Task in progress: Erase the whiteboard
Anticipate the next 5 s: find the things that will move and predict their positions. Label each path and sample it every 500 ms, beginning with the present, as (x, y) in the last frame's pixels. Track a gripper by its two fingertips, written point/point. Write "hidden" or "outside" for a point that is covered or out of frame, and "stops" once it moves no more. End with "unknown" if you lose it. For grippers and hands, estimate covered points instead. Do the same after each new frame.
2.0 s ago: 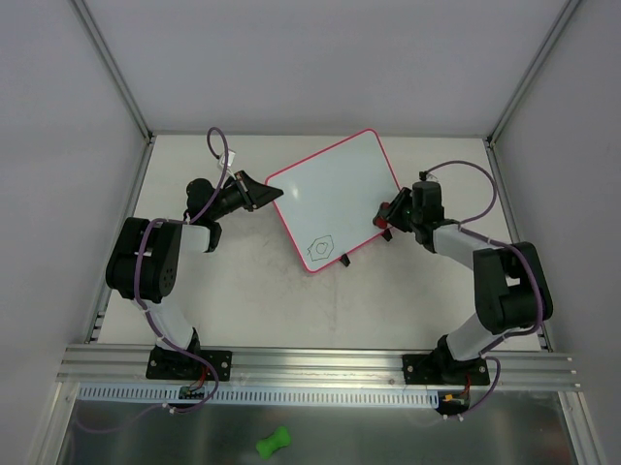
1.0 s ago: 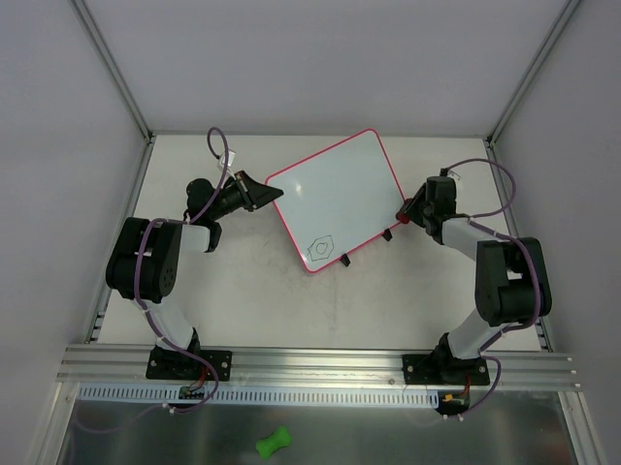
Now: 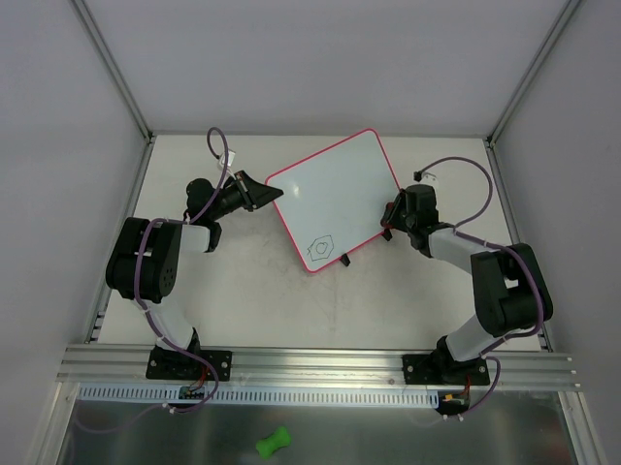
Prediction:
red bone-shaped eraser: (389, 215) (375, 203) (393, 210) (401, 217) (403, 219) (357, 215) (345, 226) (340, 231) (320, 247) (314, 248) (316, 243)
robot's right gripper: (386, 212)/(392, 214) (372, 201)/(378, 202) (390, 203)/(396, 205) (399, 215)/(405, 217) (405, 215)/(411, 217) (356, 214)/(362, 213) (342, 227)/(348, 224) (340, 231)/(346, 228) (323, 248)/(329, 244) (305, 259)/(311, 255) (316, 251)/(322, 248)

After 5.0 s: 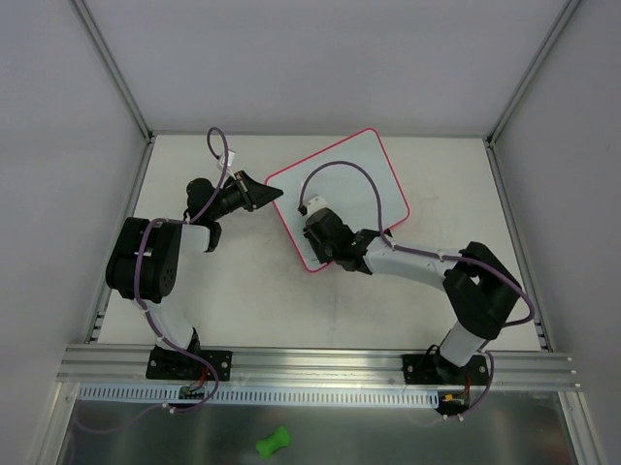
red bone-shaped eraser: (315, 243) (338, 233) (335, 242) (316, 255) (308, 260) (319, 248) (344, 231) (339, 244) (315, 258) (309, 260) (296, 239)
robot's right gripper: (319, 249)/(325, 246) (343, 235)/(349, 233) (335, 240)/(341, 237) (308, 268)/(313, 263) (309, 260)/(315, 256) (320, 246)/(326, 243) (346, 225)/(352, 223) (330, 241)/(336, 238) (310, 256)/(315, 252) (306, 256)/(312, 252) (294, 234)/(299, 230)

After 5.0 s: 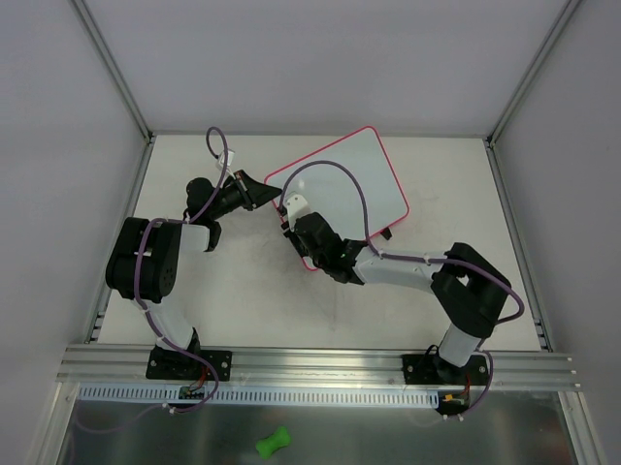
red bone-shaped eraser: (296, 239) (313, 251) (328, 248) (337, 253) (360, 284) (366, 292) stops
robot's left gripper: (282, 191)/(282, 191) (282, 191)/(282, 191) (283, 191)/(283, 191) (283, 191)/(283, 191) (283, 191)/(283, 191) (282, 191)/(283, 191) (281, 201)/(285, 201) (278, 204)/(284, 204) (273, 201)/(284, 204) (263, 218)/(277, 221) (240, 231)/(262, 235)
robot's right gripper: (294, 234)/(300, 230) (310, 246)/(316, 243) (320, 237)/(326, 234) (341, 265)/(347, 262) (356, 286)/(362, 283) (352, 294)/(369, 286) (350, 294)/(369, 285) (350, 292)/(370, 283) (348, 292)/(373, 280) (350, 281)/(381, 268) (367, 268)/(400, 258)

